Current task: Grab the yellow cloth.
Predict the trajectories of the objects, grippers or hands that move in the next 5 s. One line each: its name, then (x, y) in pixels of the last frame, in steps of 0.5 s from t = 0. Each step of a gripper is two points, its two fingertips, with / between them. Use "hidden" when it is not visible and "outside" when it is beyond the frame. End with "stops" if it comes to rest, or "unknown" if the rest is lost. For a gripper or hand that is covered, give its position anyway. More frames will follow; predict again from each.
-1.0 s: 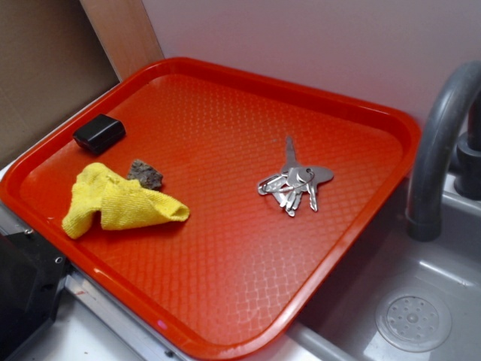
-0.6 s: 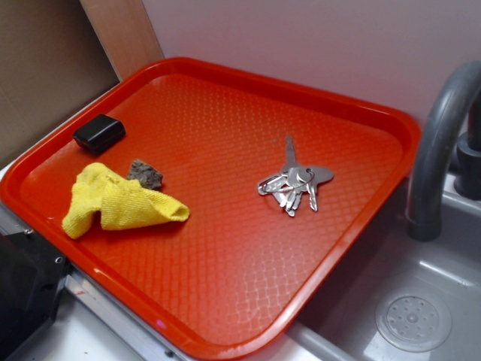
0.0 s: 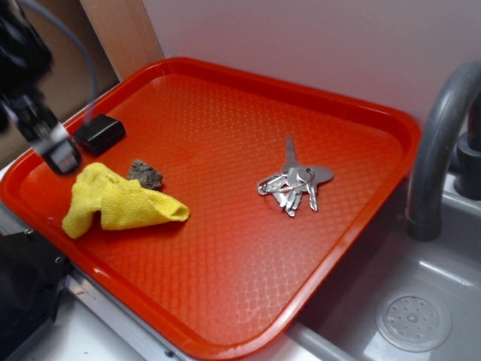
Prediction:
robot's right gripper: (52, 128)/(75, 152) (122, 185)/(144, 221) (123, 187)/(138, 210) (76, 98)/(84, 103) (47, 20)/(59, 27) (91, 115)/(101, 142) (98, 155)/(105, 192) (124, 186)/(128, 226) (128, 188)/(127, 229) (131, 193)/(132, 235) (125, 191)/(130, 217)

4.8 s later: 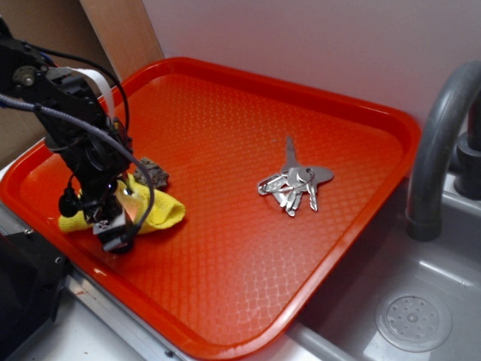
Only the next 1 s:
yellow cloth: (123, 206) (112, 195) (89, 161)
robot's right gripper: (128, 190)/(132, 226) (124, 193)/(128, 209) (111, 175)/(114, 187)

